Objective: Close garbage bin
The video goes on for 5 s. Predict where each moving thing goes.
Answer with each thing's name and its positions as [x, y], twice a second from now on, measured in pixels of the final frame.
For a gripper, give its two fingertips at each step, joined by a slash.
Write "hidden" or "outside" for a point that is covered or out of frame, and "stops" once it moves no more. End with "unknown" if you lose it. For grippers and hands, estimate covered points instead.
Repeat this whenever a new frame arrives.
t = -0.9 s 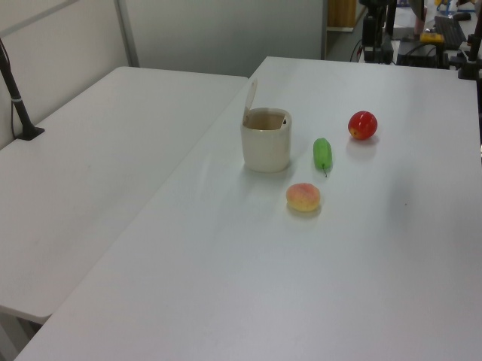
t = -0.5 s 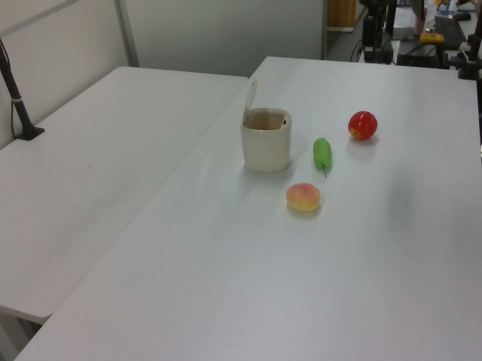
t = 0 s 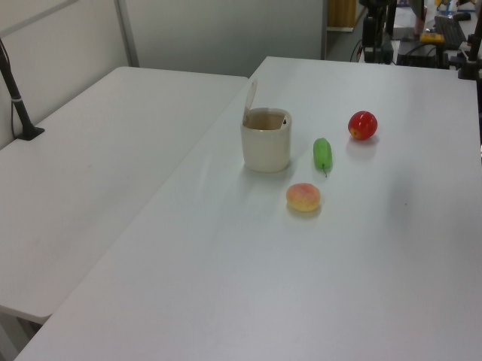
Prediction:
gripper: [377, 45]/[369, 61] [377, 45]/[369, 61] [377, 45]/[369, 61] [374, 55]/[371, 61] [368, 61]/[368, 62] [345, 65]/[345, 65] [315, 70]/[315, 70] [279, 64]/[279, 64] [255, 59]/[255, 59] [250, 69]/[250, 69] [247, 75]/[247, 75]

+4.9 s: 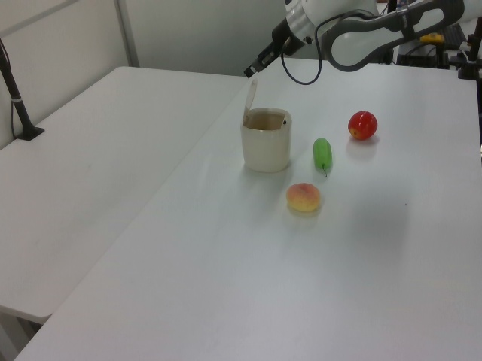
white garbage bin lid: [250, 101] [252, 101] [259, 109] [263, 115] [265, 117] stops
gripper: [247, 74]/[247, 74] [250, 81]/[250, 81] [264, 98]/[264, 98] [279, 108]/[279, 108] [281, 110]/[281, 111] [282, 117]/[282, 117] [282, 117]/[282, 118] [282, 117]/[282, 117] [288, 98]/[288, 98] [338, 78]/[338, 78] [360, 67]/[360, 69]

